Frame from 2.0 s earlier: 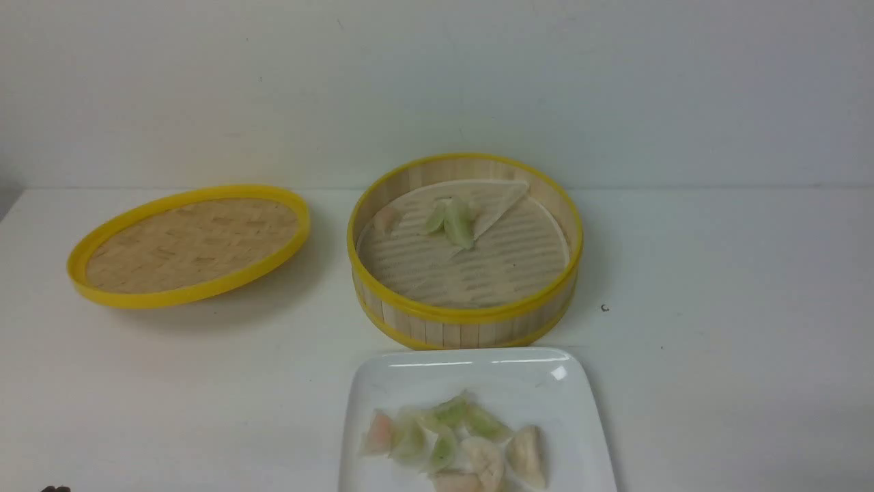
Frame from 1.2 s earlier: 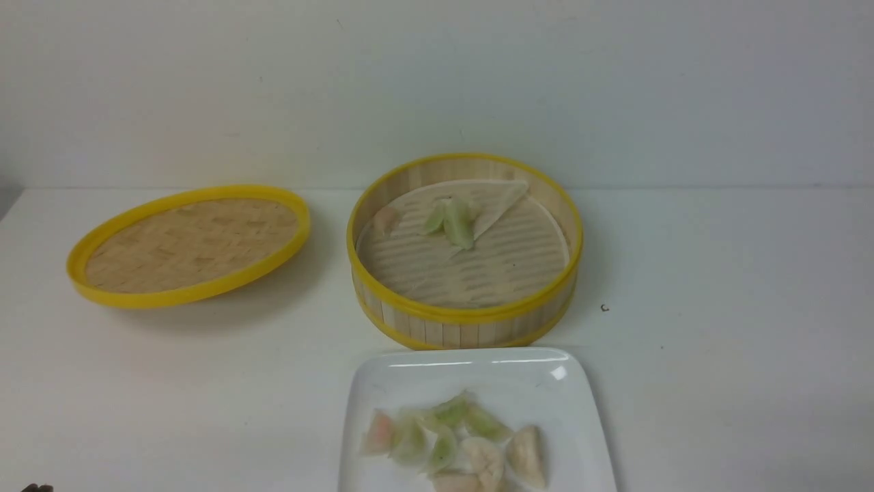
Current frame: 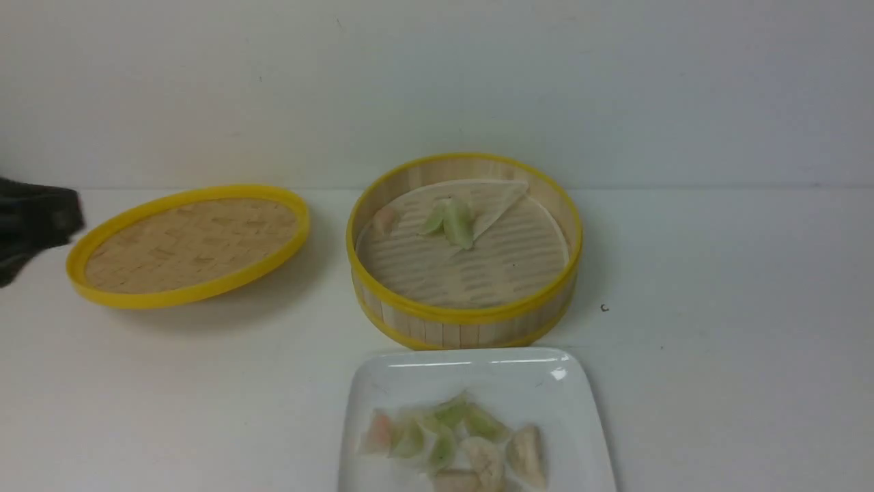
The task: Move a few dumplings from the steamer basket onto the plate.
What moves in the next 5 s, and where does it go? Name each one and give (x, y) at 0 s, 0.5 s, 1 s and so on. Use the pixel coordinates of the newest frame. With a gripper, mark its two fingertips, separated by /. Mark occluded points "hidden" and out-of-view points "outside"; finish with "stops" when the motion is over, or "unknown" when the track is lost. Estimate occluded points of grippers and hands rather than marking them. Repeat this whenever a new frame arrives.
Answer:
green dumpling: (459, 224) (459, 224) (459, 226) (459, 227) hidden hidden hidden (433, 392) stops
green dumpling: (436, 217) (436, 217) hidden hidden hidden (436, 230) (436, 230) hidden (436, 231) stops
robot's left gripper: (75, 214)/(75, 214) (349, 200)/(349, 200) (419, 216)/(422, 218) (422, 216)/(442, 236) (412, 187)/(420, 194) (333, 288)/(344, 294) (377, 388)/(400, 403) (334, 292)/(344, 297) (220, 321)/(220, 321) (81, 362)/(81, 362) (15, 359)/(15, 359)
robot's right gripper: outside (862, 304)/(862, 304) (845, 317)/(845, 317) (844, 317)/(844, 317) (844, 317)/(844, 317) (844, 317)/(844, 317) (844, 310)/(844, 310) (746, 245)/(746, 245) (480, 216)/(491, 214) (421, 213)/(460, 209) (448, 237)/(452, 236)

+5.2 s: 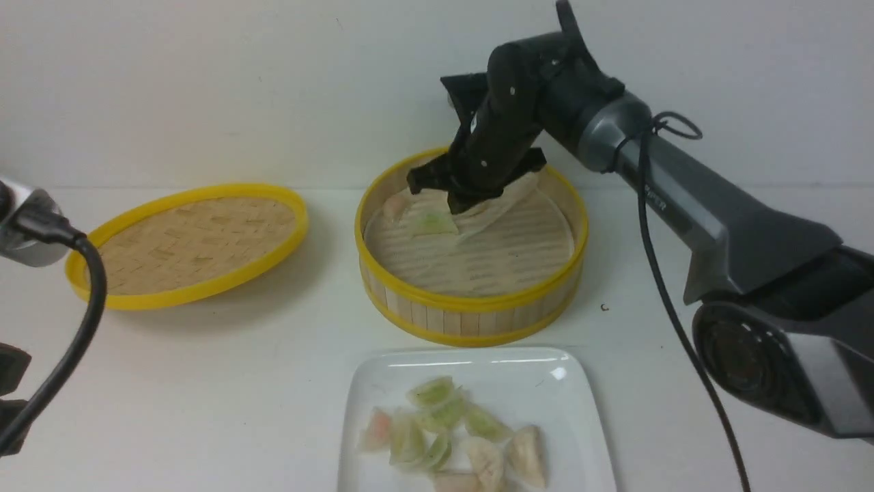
green dumpling: (434, 223) (434, 223) hidden (430, 203) (488, 340) (510, 370) (533, 400) stops
robot's left gripper: (5, 368)/(5, 368) (6, 359)/(6, 359) outside outside outside (3, 374)/(3, 374) (38, 354)/(38, 354) (77, 304)/(77, 304) outside (30, 445)/(30, 445) (43, 481)/(43, 481)
robot's right gripper: (455, 205)/(455, 205) (438, 202)/(449, 197) (430, 235)/(458, 221) (438, 164)/(444, 162) (542, 384)/(548, 381) (533, 372)/(566, 352) (856, 180)/(856, 180) outside outside stops

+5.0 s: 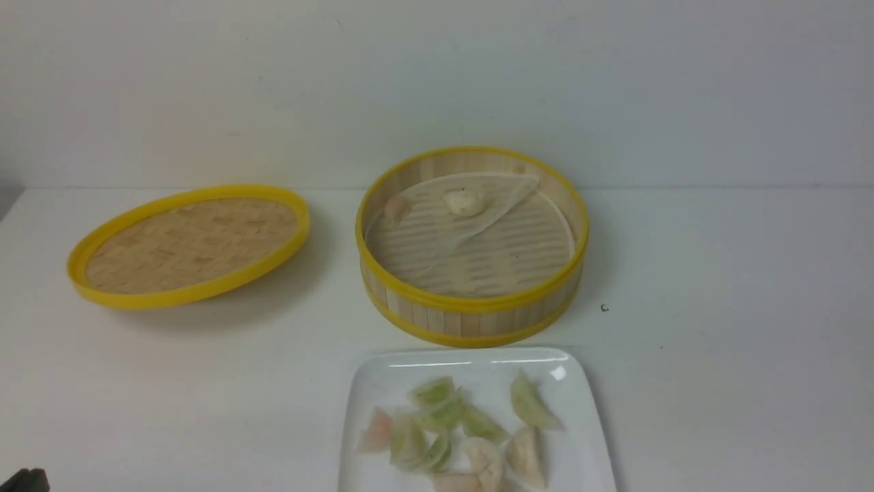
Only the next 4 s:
robot's left gripper: (43, 481)/(43, 481) outside stops

